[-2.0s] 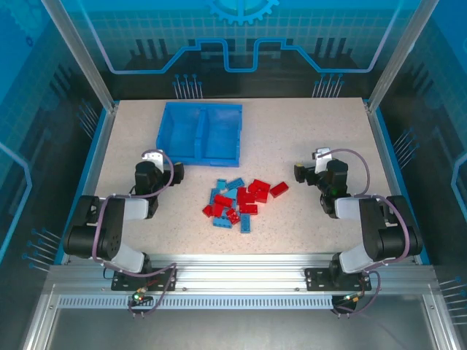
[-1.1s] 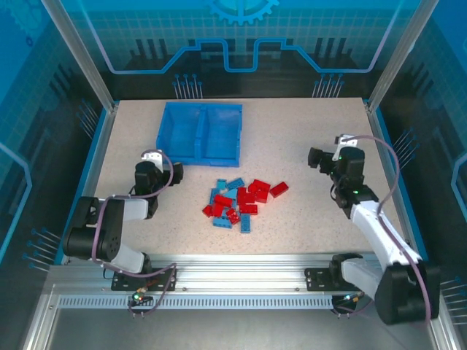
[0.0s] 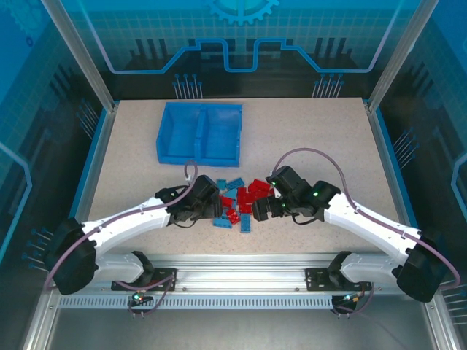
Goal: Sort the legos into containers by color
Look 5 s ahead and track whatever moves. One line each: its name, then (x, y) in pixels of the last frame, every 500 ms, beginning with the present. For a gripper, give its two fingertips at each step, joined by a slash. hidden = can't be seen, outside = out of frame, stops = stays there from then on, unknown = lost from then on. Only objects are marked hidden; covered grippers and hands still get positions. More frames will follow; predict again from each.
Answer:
square red lego brick: hidden hidden (217, 213) (215, 211) hidden hidden (225, 142) stops
medium red lego brick: (233, 216) (233, 216) (235, 224) (236, 230) stops
robot's left gripper: (197, 208)/(216, 207) (205, 212)/(220, 212) (211, 207)/(223, 207) (212, 206)/(220, 206) (201, 177)/(209, 176) (216, 120)/(224, 119) (220, 132)/(230, 132) (213, 126)/(232, 129) (176, 173)/(202, 189) (173, 175)/(198, 192) (144, 174)/(175, 185)
robot's right gripper: (257, 210)/(282, 204) (257, 209)/(282, 204) (257, 208)/(282, 204) (258, 207)/(283, 204) (258, 206)/(284, 203) (257, 203)/(283, 200) (258, 202)/(284, 199) (252, 208)/(278, 203) (242, 224)/(257, 220) (245, 222)/(252, 221) (211, 170)/(219, 168)

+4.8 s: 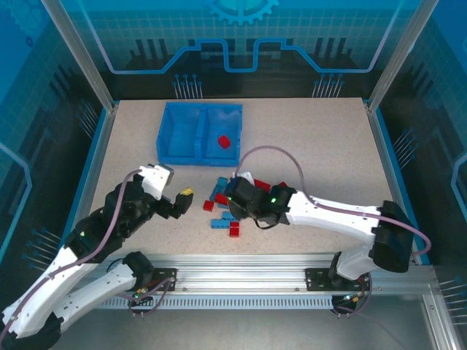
long red lego brick: (279, 190) hidden hidden (279, 190) (279, 190) (279, 190) (279, 190) (286, 194) hidden hidden (219, 144)
robot's left gripper: (161, 173)/(189, 188) (134, 174)/(166, 183) (134, 173)/(165, 181) (137, 173)/(168, 180) (171, 177)/(196, 190) (191, 197)/(212, 206) (191, 200)/(211, 208) (190, 198)/(211, 206) (176, 195)/(200, 196) (160, 199)/(185, 193) (158, 200)/(184, 193)
robot's right gripper: (235, 204)/(242, 202) (189, 141)/(196, 139) (175, 142)/(184, 137) (171, 133)/(183, 127) (238, 156)/(259, 148) (281, 181)/(303, 194) (277, 177)/(292, 189) (286, 190)/(292, 195) (253, 155)/(262, 154) (209, 134)/(217, 131) (215, 135)/(223, 132)

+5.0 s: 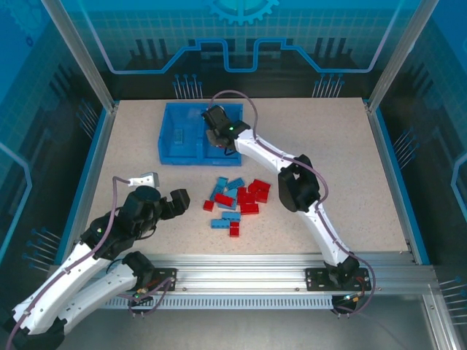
long red lego brick: (224, 199) (224, 199) (224, 199) hidden hidden hidden hidden (218, 142) stops
robot's left gripper: (158, 200)/(184, 193) (159, 201)/(184, 194) (170, 203)/(195, 201) (172, 208)/(197, 207) (172, 209)/(196, 208) (173, 209)/(197, 208) (173, 209)/(198, 208) (178, 208)/(203, 207) (200, 204)/(225, 206) (207, 224)/(232, 225) (208, 221)/(227, 221)
robot's right gripper: (215, 135)/(223, 133) (217, 138)/(229, 134) (225, 188)/(239, 174) (221, 204)/(229, 193) (225, 194)/(227, 191) (217, 142)/(221, 139) (215, 134)/(222, 131) (219, 131)/(230, 126) (254, 192)/(275, 179) (262, 204)/(286, 194) (263, 202)/(287, 195)

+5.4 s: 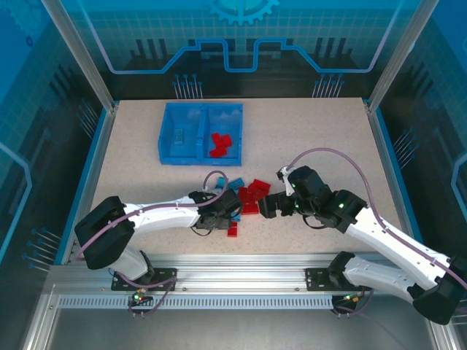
robot's left gripper: (207, 221)/(223, 221) (206, 221)/(224, 220) (208, 222)/(224, 221) (194, 174)/(211, 170) (176, 134)/(190, 126) (177, 133)/(197, 124) (181, 155)/(209, 157) (179, 194)/(201, 209) stops
robot's right gripper: (262, 202)/(287, 195) (261, 202)/(285, 195) (253, 205)/(276, 196) (251, 204)/(273, 195) (253, 204)/(275, 194) (256, 202)/(278, 193) (242, 217)/(266, 208) (227, 234)/(238, 229) (228, 213)/(234, 211) (221, 138)/(226, 136) (211, 148)/(220, 144)

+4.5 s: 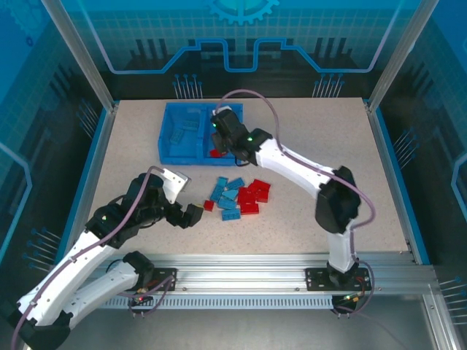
small red lego brick: (209, 206) (209, 206) (209, 206) hidden hidden hidden hidden hidden hidden (234, 149) (234, 149)
small blue lego brick: (223, 182) (221, 182) (220, 182) hidden hidden hidden hidden (213, 183) (213, 183) (213, 183) hidden
robot's left gripper: (178, 192)/(200, 207) (178, 192)/(200, 207) (177, 192)/(199, 207) (178, 192)/(201, 207) (183, 196)/(209, 198) (192, 208)/(211, 210) (203, 206)/(213, 208) (212, 168)/(221, 169) (216, 140)/(229, 139) (212, 138)/(229, 138) (219, 186)/(238, 192)
robot's right gripper: (221, 137)/(226, 136) (211, 148)/(220, 144) (217, 141)/(230, 136) (231, 127)/(243, 124) (236, 176)/(254, 171) (247, 195)/(268, 188) (249, 196)/(271, 189) (255, 197)/(277, 192) (263, 198)/(286, 194) (264, 198)/(288, 194) (264, 200)/(290, 197)

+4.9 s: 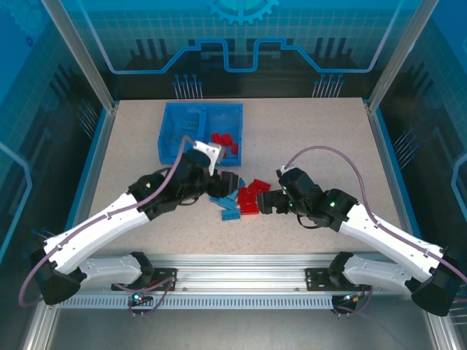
long blue lego brick: (231, 214) hidden hidden hidden hidden hidden hidden hidden (194, 142) stops
robot's left gripper: (217, 172)/(236, 178) (214, 209)/(240, 215) (215, 216)/(239, 218) (218, 214)/(232, 215) (227, 218)/(235, 219) (229, 211)/(234, 212) (184, 136)/(190, 134) (181, 140)/(193, 135) (183, 136)/(202, 131) (178, 178)/(201, 193) (177, 187)/(199, 203)
robot's right gripper: (262, 199)/(288, 194) (271, 203)/(296, 202) (271, 205)/(296, 205) (271, 206)/(296, 206) (270, 207)/(295, 207) (271, 207)/(295, 207) (267, 206)/(291, 205) (267, 206)/(291, 205) (263, 207)/(288, 206) (238, 206)/(263, 203) (243, 210)/(259, 209)

